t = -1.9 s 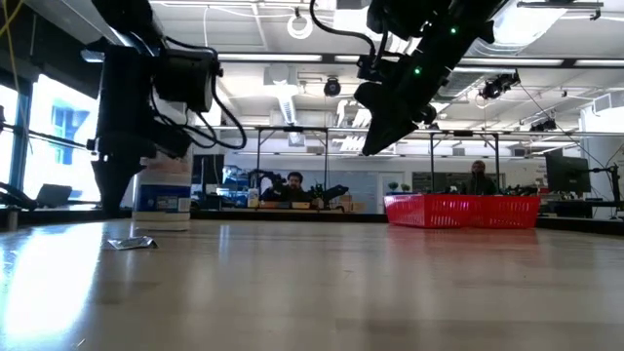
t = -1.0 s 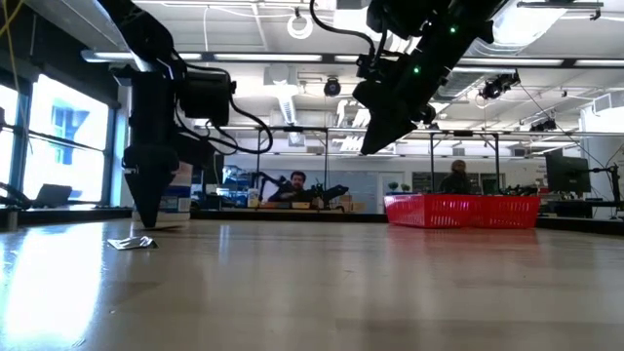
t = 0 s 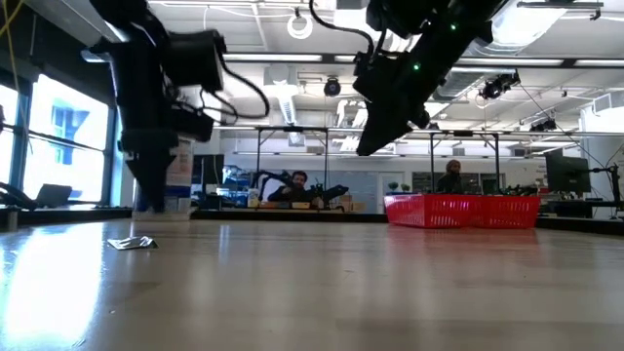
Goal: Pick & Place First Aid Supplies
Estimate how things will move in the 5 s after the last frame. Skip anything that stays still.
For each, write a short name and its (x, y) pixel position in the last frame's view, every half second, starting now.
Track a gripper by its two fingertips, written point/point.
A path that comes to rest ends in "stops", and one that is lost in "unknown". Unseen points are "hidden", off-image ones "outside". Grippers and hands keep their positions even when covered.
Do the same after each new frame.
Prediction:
flat white packet: (160, 205) (243, 145) (271, 131) (303, 133) (340, 135) (370, 137) hidden hidden hidden hidden hidden
robot's left gripper: (159, 201)/(159, 201) (247, 126)/(247, 126) (259, 121)/(259, 121) (266, 117)/(266, 117) (254, 118)/(259, 119) (195, 105)/(204, 109) (197, 111)/(206, 115) (197, 113)/(206, 116) (198, 114)/(205, 117) (187, 136)/(188, 134) (184, 164)/(162, 157)
robot's right gripper: (359, 154)/(364, 154) (282, 137)/(288, 144) (272, 117)/(280, 126) (277, 124)/(279, 126) (283, 132)/(283, 132) (400, 132)/(400, 132) (477, 168)/(477, 168) (494, 194)/(495, 191) (487, 179)/(492, 174) (450, 155)/(456, 151) (414, 141)/(419, 139)

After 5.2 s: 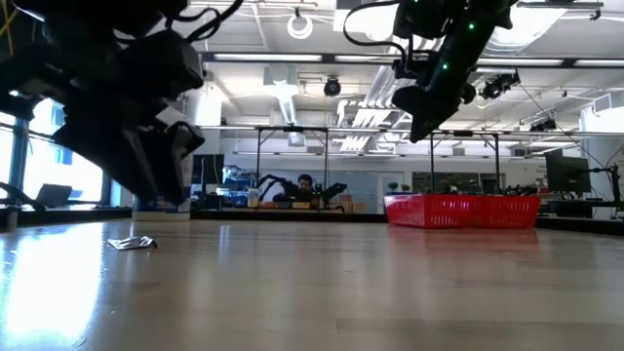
silver foil packet: (133, 243) (131, 242) (129, 241) (160, 189) (218, 125) (254, 107) (262, 102) (264, 108) (267, 120) (312, 130) (417, 152)
robot's left gripper: (183, 181)/(157, 175) (179, 227)/(147, 228) (158, 236)/(157, 236) (174, 184)/(174, 184) (248, 87)/(248, 87) (283, 69)/(283, 69) (284, 66)/(284, 66) (283, 69)/(283, 69) (260, 96)/(271, 94) (242, 107)/(256, 110) (224, 94)/(236, 91)
robot's right gripper: (413, 142)/(418, 140) (413, 143)/(418, 140) (410, 142)/(415, 140) (381, 121)/(385, 120) (339, 143)/(340, 143) (268, 136)/(278, 137) (251, 89)/(263, 104) (261, 99)/(262, 100) (263, 110)/(264, 111) (277, 115)/(277, 115) (427, 146)/(427, 146)

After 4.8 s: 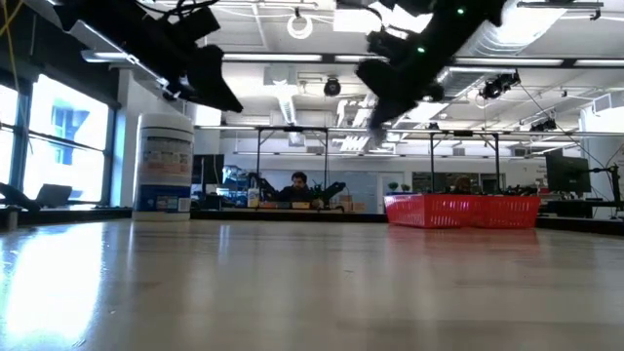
silver foil packet: (377, 134) (477, 179) hidden hidden hidden hidden hidden hidden hidden hidden hidden
robot's left gripper: (226, 97)/(239, 97) (227, 94)/(238, 90) (227, 96)/(238, 90) (160, 127)/(158, 119) outside outside outside (197, 184)/(182, 190) (136, 198)/(108, 203) (133, 205)/(100, 206) (145, 232)/(106, 236)
robot's right gripper: (365, 126)/(365, 126) (471, 174)/(471, 174) (491, 203)/(493, 201) (475, 174)/(481, 169) (397, 139)/(403, 138) (389, 133)/(395, 131) (387, 132)/(393, 130) stops

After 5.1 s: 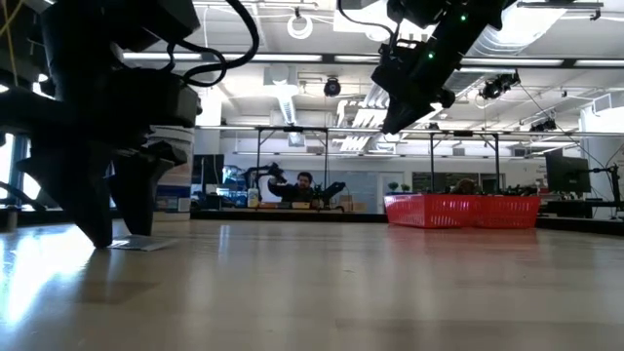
white printed sachet: (137, 243) (145, 227) (149, 223) (158, 219) (202, 195) (237, 178) (252, 173) (293, 165) (421, 155) (493, 183) hidden
robot's left gripper: (141, 238)/(106, 243) (129, 242)/(118, 244) (142, 208)/(135, 208) (156, 204)/(155, 204) (188, 189)/(188, 189) (251, 147)/(251, 147) (255, 150)/(255, 150) (227, 134)/(224, 138) (215, 125)/(212, 130) (216, 126)/(214, 131) (219, 124)/(219, 127)
robot's right gripper: (384, 133)/(389, 133) (384, 133)/(390, 133) (381, 134)/(386, 134) (306, 154)/(308, 157) (267, 174)/(266, 176) (263, 169)/(264, 172) (264, 170)/(264, 171) (287, 174)/(287, 174) (439, 150)/(439, 150) (507, 185)/(507, 185) (498, 190)/(503, 185)

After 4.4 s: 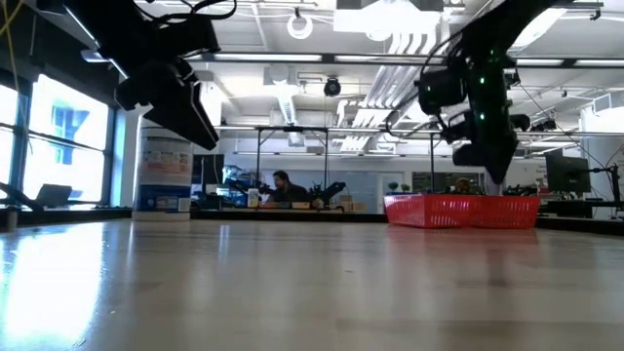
robot's left gripper: (216, 126)/(214, 131) (220, 123)/(219, 127) (193, 140)/(186, 135) (35, 162)/outside outside outside outside outside outside (88, 206)/(87, 206) (189, 202)/(189, 202)
robot's right gripper: (500, 180)/(500, 180) (501, 189)/(504, 185) (475, 173)/(479, 169) (409, 154)/(414, 150) (382, 130)/(387, 128) (383, 126)/(389, 125) (384, 127)/(390, 126) (384, 127)/(390, 126) (383, 129)/(389, 128) (348, 123)/(351, 123) (270, 179)/(264, 172)

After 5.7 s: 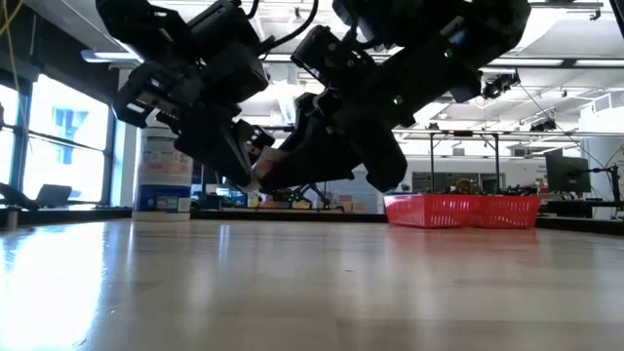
orange and white packet: (263, 171) (265, 166) (266, 170) (268, 175) (275, 180) (266, 166) (263, 162) (264, 162) (274, 170) (339, 166) (470, 145)
robot's left gripper: (252, 165)/(252, 165) (265, 173)/(257, 167) (270, 182)/(261, 176) (263, 189)/(255, 186) (262, 166)/(256, 162) (266, 170)/(264, 168) (261, 174)/(257, 173) (256, 170)/(255, 170) (252, 166)/(252, 166) (238, 166)/(238, 166) (244, 160)/(244, 160)
robot's right gripper: (263, 184)/(260, 175) (262, 182)/(262, 182) (262, 181)/(262, 181) (265, 188)/(265, 188) (273, 194)/(273, 194) (258, 175)/(258, 175) (254, 169)/(254, 170) (257, 173)/(257, 173) (266, 186)/(266, 186) (336, 175)/(337, 175) (483, 158)/(483, 158)

